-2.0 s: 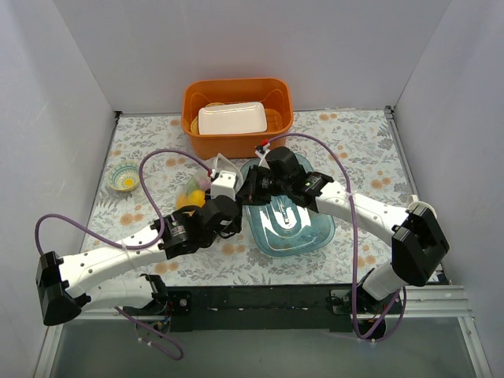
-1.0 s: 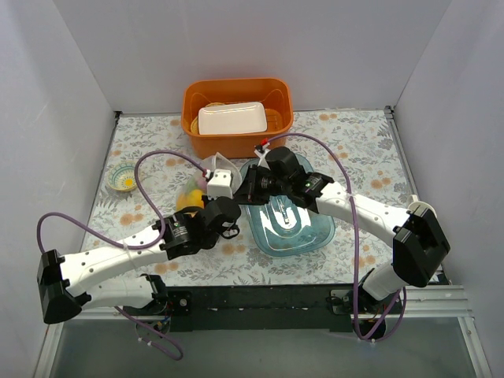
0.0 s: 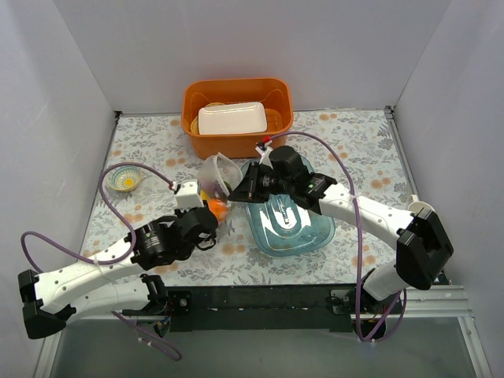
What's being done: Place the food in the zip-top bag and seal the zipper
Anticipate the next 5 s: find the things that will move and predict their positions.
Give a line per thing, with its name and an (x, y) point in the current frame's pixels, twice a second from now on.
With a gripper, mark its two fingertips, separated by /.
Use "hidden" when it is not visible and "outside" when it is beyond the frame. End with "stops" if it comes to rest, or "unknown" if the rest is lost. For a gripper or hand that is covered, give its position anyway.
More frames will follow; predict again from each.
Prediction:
clear zip-top bag with toy food: (213, 191) (220, 197) (222, 205) (219, 209) (209, 206) (203, 204) stops
robot's left gripper: (207, 220)/(214, 219) (227, 224)/(244, 214) (234, 229)/(241, 216) (224, 229)/(233, 216) (214, 217)/(226, 204) (211, 218)/(223, 205) (215, 235)/(225, 222) (226, 246)/(238, 236) (218, 241)/(228, 233) (220, 236)/(226, 230) (215, 238)/(222, 230)
robot's right gripper: (229, 197)/(231, 197) (242, 203)/(243, 203) (249, 213)/(250, 213) (264, 237)/(265, 237) (237, 235)/(238, 236) (236, 220)/(237, 220) (237, 231)/(238, 231) (230, 227)/(231, 228) stops

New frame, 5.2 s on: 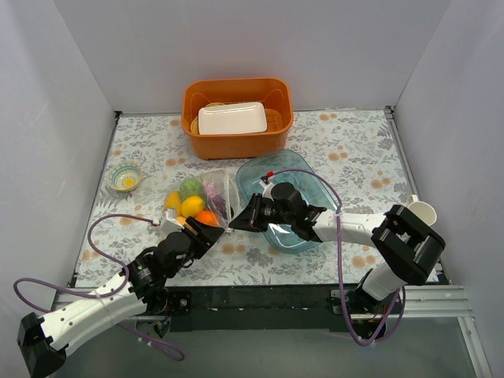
robot's left gripper: (213, 237)/(222, 228) (219, 233)/(229, 223) (220, 228)/(225, 222) (225, 225)/(226, 224) (224, 227)/(224, 226) (225, 230)/(227, 229) stops
robot's right gripper: (230, 225)/(231, 225) (230, 226)/(231, 226) (230, 225)/(231, 226) (230, 225)/(231, 226) (232, 224)/(233, 225) (232, 222)/(233, 223) (234, 224)/(235, 224) (235, 230)/(236, 231) (235, 232)/(236, 233) (233, 233)/(239, 236) (231, 237)/(236, 240)

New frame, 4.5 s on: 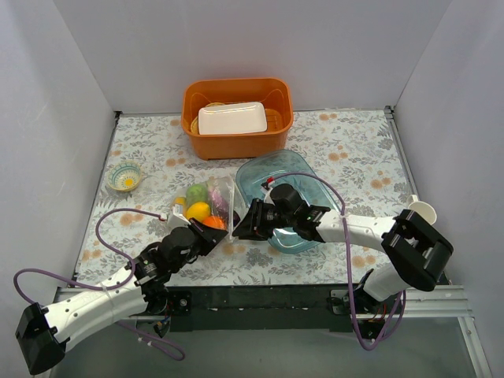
robot's right gripper: (233, 233)/(238, 236) (231, 237)/(236, 240) (228, 236)/(231, 237) (228, 236)/(231, 238) (229, 239)/(229, 239) (228, 238)/(228, 238) (227, 228)/(227, 228) (228, 227)/(228, 227) (228, 227)/(228, 227) (228, 223)/(228, 223) (229, 223)/(229, 223)

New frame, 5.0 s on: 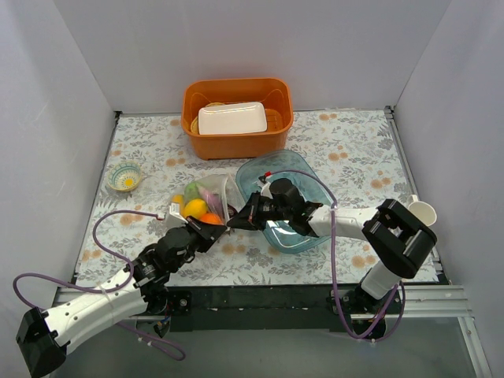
clear zip-top bag with toy food: (206, 203) (206, 203) (206, 203) (206, 203) (207, 196) (216, 201) (218, 203) (218, 203) (218, 202) (217, 202) (214, 200)
robot's left gripper: (226, 227)/(226, 227) (228, 229)/(228, 229) (231, 228)/(232, 227) (231, 230)/(231, 229) (232, 241)/(233, 240) (229, 233)/(237, 222) (235, 229)/(238, 224) (237, 229)/(238, 229) (238, 229)/(239, 228) (237, 236)/(238, 235) (234, 242)/(237, 240)
robot's right gripper: (229, 223)/(229, 223) (230, 223)/(230, 223) (235, 218)/(235, 218) (235, 217)/(235, 217) (236, 198)/(236, 198) (243, 220)/(243, 220) (243, 225)/(243, 225) (244, 224)/(244, 224) (244, 218)/(244, 218) (244, 220)/(244, 220) (240, 212)/(240, 212)

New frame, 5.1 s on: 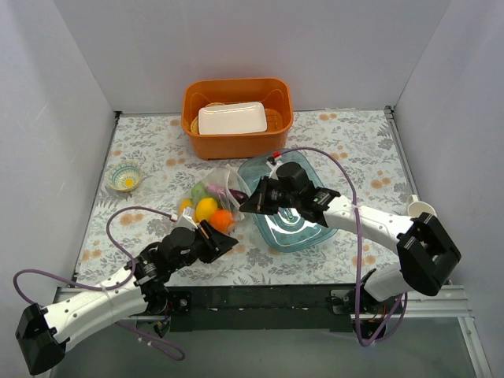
robot's left gripper: (231, 245)/(236, 239) (234, 225)/(245, 219) (236, 212)/(245, 210) (237, 215)/(246, 214) (234, 213)/(243, 213) (232, 212)/(238, 212) (233, 212)/(239, 212) (230, 213)/(239, 213) (233, 210)/(239, 209) (232, 208)/(239, 208) (232, 206)/(234, 206)
robot's right gripper: (241, 209)/(241, 209) (239, 213)/(239, 213) (241, 209)/(241, 209) (238, 207)/(238, 207) (238, 206)/(238, 206) (236, 207)/(236, 207) (236, 206)/(236, 206) (236, 205)/(236, 205) (233, 204)/(233, 204) stops

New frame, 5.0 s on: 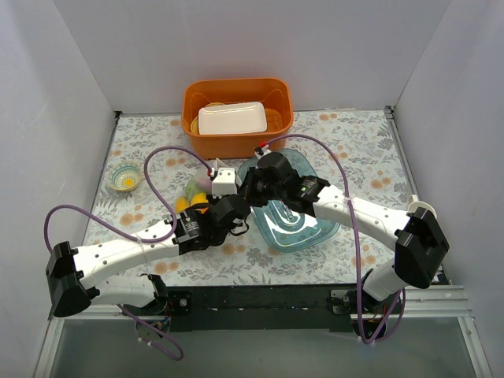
clear zip-top bag with toy food: (208, 195) (207, 195) (206, 196) (206, 198) (205, 198) (205, 199) (206, 201) (208, 205) (209, 208) (211, 209) (213, 209)
robot's left gripper: (232, 206)/(234, 206) (230, 209)/(232, 209) (226, 215)/(228, 215) (221, 220)/(223, 220) (218, 223)/(220, 223) (222, 229)/(223, 228) (222, 238)/(224, 237) (225, 245)/(227, 245) (226, 251)/(228, 251) (226, 254)/(228, 254) (223, 256)/(225, 256)
robot's right gripper: (231, 201)/(231, 201) (229, 203)/(229, 203) (228, 205)/(228, 205) (227, 207)/(227, 207) (227, 204)/(227, 204) (228, 198)/(228, 198) (231, 193)/(231, 193) (236, 188)/(236, 188) (239, 185)/(239, 185) (240, 176)/(240, 176) (241, 171)/(241, 171)

